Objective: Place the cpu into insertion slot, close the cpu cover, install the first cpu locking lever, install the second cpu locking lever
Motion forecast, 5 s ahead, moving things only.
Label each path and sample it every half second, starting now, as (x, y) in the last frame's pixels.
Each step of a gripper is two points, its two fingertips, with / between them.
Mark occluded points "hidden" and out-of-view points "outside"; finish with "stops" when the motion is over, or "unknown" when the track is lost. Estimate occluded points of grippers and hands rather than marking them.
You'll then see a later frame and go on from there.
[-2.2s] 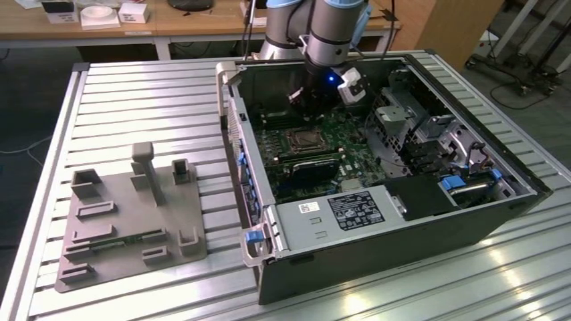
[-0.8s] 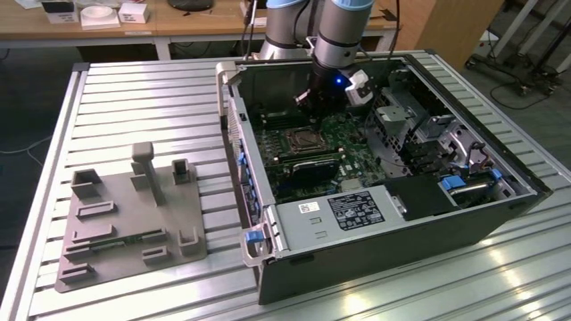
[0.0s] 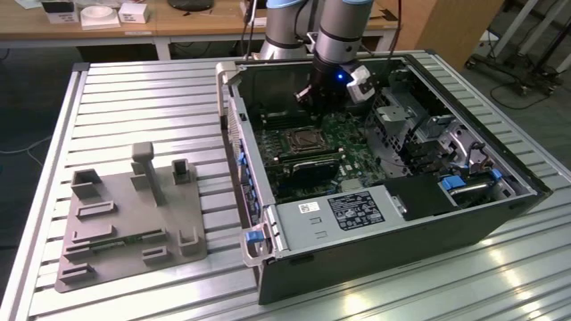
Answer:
gripper: (315, 126)/(315, 126) (316, 125)/(316, 125) (317, 125)/(317, 125) (318, 126)/(318, 126) (319, 127)/(319, 127) (320, 127)/(320, 127) (320, 126)/(320, 126) (321, 127)/(321, 127) (323, 131)/(323, 131) (325, 135)/(325, 135) (323, 137)/(323, 137)

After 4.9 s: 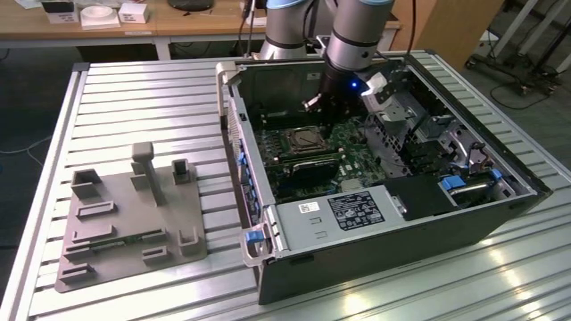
gripper: (324, 136)/(324, 136) (320, 137)/(320, 137) (320, 138)/(320, 138) (320, 138)/(320, 138) (320, 139)/(320, 139) (314, 140)/(314, 140) (309, 142)/(309, 142) (306, 143)/(306, 143) (302, 146)/(302, 146) stops

